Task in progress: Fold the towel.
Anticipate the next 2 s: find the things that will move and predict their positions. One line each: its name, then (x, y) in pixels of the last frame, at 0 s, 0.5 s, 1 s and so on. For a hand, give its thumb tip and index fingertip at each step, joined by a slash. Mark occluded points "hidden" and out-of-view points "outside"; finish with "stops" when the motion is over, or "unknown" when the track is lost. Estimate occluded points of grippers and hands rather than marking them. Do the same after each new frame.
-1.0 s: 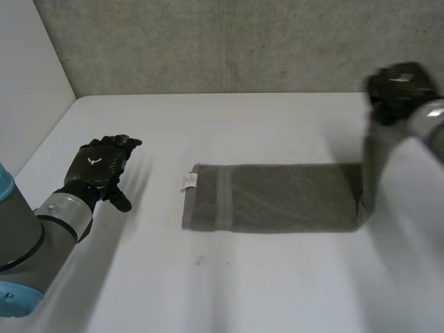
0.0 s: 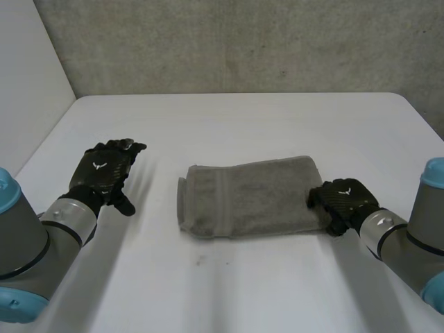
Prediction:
gray towel: (252, 198) (231, 203) (227, 205) (226, 207) (225, 208)
left robot hand: (131, 212)/(145, 146) (131, 212)/(145, 146) (162, 182)/(175, 110) (179, 202)/(189, 135) (192, 218)/(201, 154)
right robot hand: (330, 230)/(309, 205) (234, 172)/(219, 151) (248, 214)/(218, 152) (260, 203)/(235, 144) (270, 194)/(248, 138)

